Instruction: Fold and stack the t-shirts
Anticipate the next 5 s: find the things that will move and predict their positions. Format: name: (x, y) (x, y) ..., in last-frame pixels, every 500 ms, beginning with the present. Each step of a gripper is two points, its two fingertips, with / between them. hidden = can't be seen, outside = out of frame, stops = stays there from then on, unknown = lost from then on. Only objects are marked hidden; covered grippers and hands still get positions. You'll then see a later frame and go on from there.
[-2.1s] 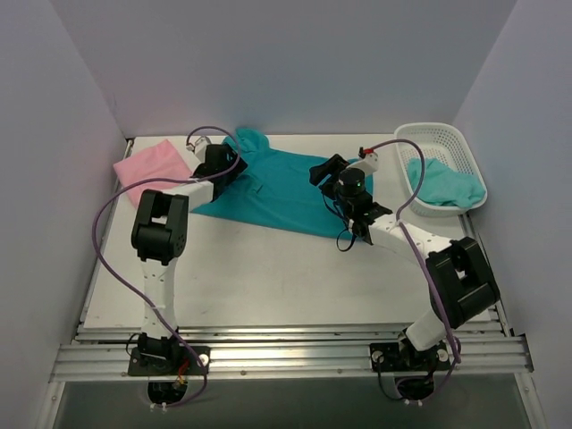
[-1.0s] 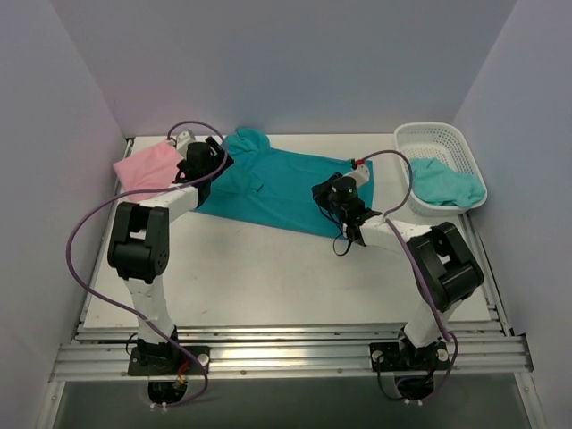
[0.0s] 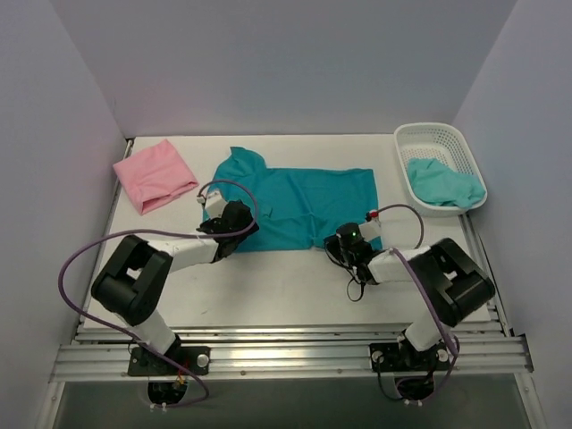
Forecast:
dark teal t-shirt: (291, 205) (292, 238) (292, 239) (292, 239) (292, 239) (292, 239) (292, 238) (291, 235) stops
left gripper: (246, 223)/(257, 230) (235, 261)/(251, 277) (212, 199)/(238, 229) (210, 130)/(228, 158) (216, 137)/(237, 162) (221, 146)/(243, 169) (227, 174)/(231, 178) (224, 166)/(227, 170) stops
right gripper: (325, 241)/(329, 246) (346, 282)/(349, 286) (337, 240)/(356, 254) (327, 238)/(346, 249) (330, 235)/(348, 246) (332, 233)/(349, 243) (335, 226)/(353, 236) (335, 182)/(351, 193) (341, 170)/(354, 184) (345, 180)/(352, 188) (347, 182)/(351, 186)

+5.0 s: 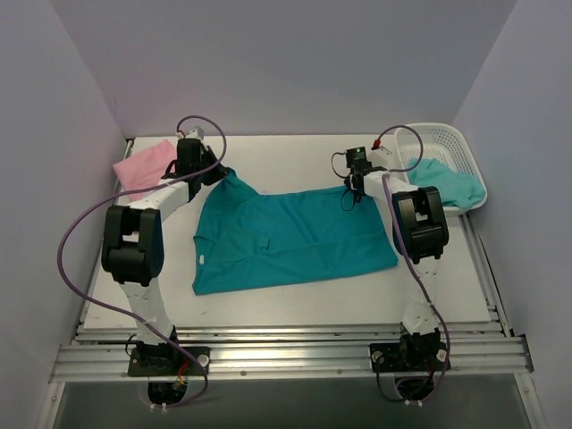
left gripper: (224, 169)/(227, 173) (215, 159)/(218, 164) (214, 170)/(215, 175) (219, 178)/(221, 182) (218, 172)/(221, 177) (220, 190)/(223, 195) (227, 217)/(229, 222) (243, 233)/(247, 237) (254, 227)/(274, 254) (214, 201)/(238, 232) (203, 198)/(226, 230)
right gripper: (347, 183)/(350, 187) (357, 158)/(360, 162) (365, 178)/(369, 181) (358, 169)/(361, 173) (350, 163)/(354, 166) (353, 175)/(357, 178) (358, 187)/(361, 190) (353, 189)/(363, 199) (347, 186)/(362, 199) (263, 205)/(280, 214) (234, 226)/(250, 233)

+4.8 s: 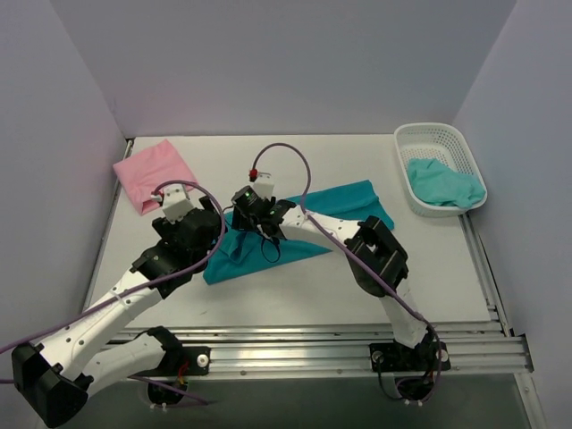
left gripper: (203, 198)/(226, 229) (204, 199)/(226, 231) (205, 201)/(226, 233) (206, 202)/(226, 235) (206, 202)/(227, 235) (207, 202)/(227, 235) (208, 202)/(228, 235) (210, 203)/(229, 234) (218, 214)/(231, 236) (229, 229)/(235, 238) (236, 218)/(240, 222)
right gripper: (233, 225)/(250, 231) (235, 228)/(249, 234) (236, 231)/(247, 237) (239, 234)/(248, 240) (252, 245)/(259, 249) (255, 249)/(261, 253) (250, 249)/(257, 253) (245, 249)/(252, 253) (259, 238)/(272, 244) (280, 223)/(299, 231) (306, 217)/(326, 227)

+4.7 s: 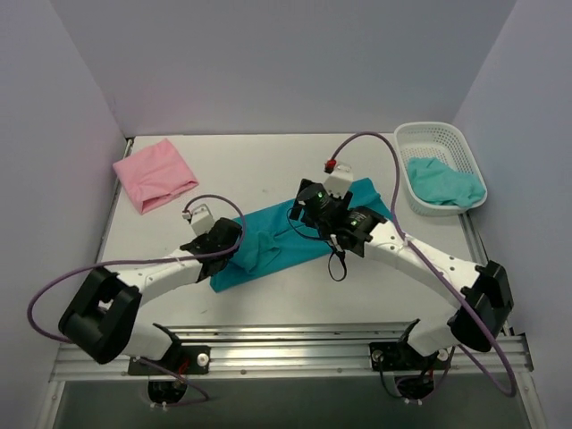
dark teal t-shirt: (296, 233) (299, 219) (299, 197) (299, 191) (296, 190) (296, 190) (296, 190) (296, 190) (296, 190) (297, 188) (289, 197)
left gripper: (235, 234)/(239, 239) (237, 202)/(240, 207) (241, 151)/(244, 155) (222, 98)/(253, 112) (204, 78)/(250, 86) (298, 189)/(329, 205) (341, 207)/(366, 226) (357, 208)/(382, 229) (361, 214)/(384, 231) (369, 234)/(372, 237) (339, 254)/(343, 257)
right gripper: (292, 218)/(313, 227) (320, 217)/(339, 226) (339, 215)/(357, 224) (349, 215)/(367, 225) (354, 221)/(372, 231) (384, 227)/(402, 240) (406, 234)/(424, 248) (414, 237)/(431, 252) (418, 239)/(434, 253) (425, 241)/(442, 256) (405, 244)/(421, 256)

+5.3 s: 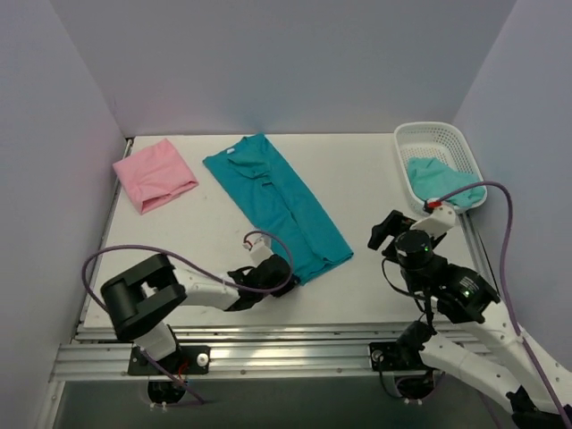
dark teal t-shirt: (278, 208) (264, 224) (255, 233) (256, 231) (256, 231) (256, 231) (259, 233) (262, 233) (260, 222) (259, 212) (261, 209)
left gripper: (296, 279)/(299, 282) (251, 294)/(254, 301) (230, 303)/(234, 311) (241, 301)/(244, 309) (243, 303)/(245, 308) (245, 302)/(247, 307) (242, 303)/(244, 307) (238, 299)/(240, 304) (232, 272)/(234, 277) (230, 243)/(233, 247) (234, 217)/(237, 221)
right gripper: (371, 247)/(388, 256) (324, 287)/(339, 292) (290, 313)/(302, 317) (278, 319)/(287, 325) (287, 313)/(295, 319) (280, 309)/(286, 314) (289, 309)/(292, 314) (294, 310)/(296, 314) (289, 270)/(292, 274) (283, 231)/(286, 234) (277, 211)/(280, 213)

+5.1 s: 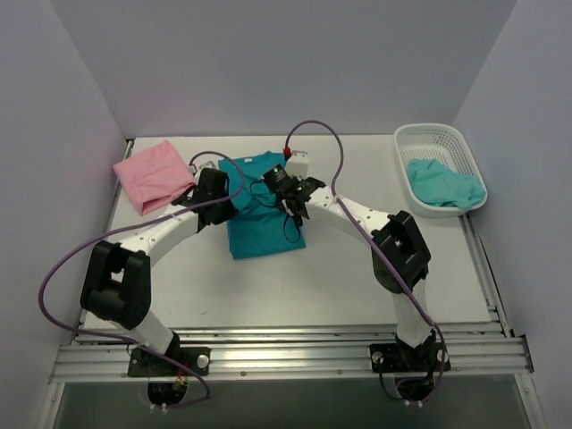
left gripper: (234, 209)/(237, 213) (235, 205)/(238, 208) (231, 186)/(241, 206) (190, 126)/(214, 155) (195, 154)/(217, 184) (196, 159)/(218, 188) (195, 160)/(218, 189) (196, 159)/(218, 189) (196, 160)/(221, 188) (224, 171)/(240, 191) (253, 183)/(260, 195)
right gripper: (277, 203)/(281, 206) (281, 199)/(284, 202) (274, 196)/(291, 200) (290, 163)/(310, 172) (268, 212)/(277, 216) (273, 212)/(278, 215) (272, 197)/(276, 199) (290, 171)/(295, 174) (293, 155)/(313, 164) (300, 167)/(320, 175) (308, 179)/(326, 187)

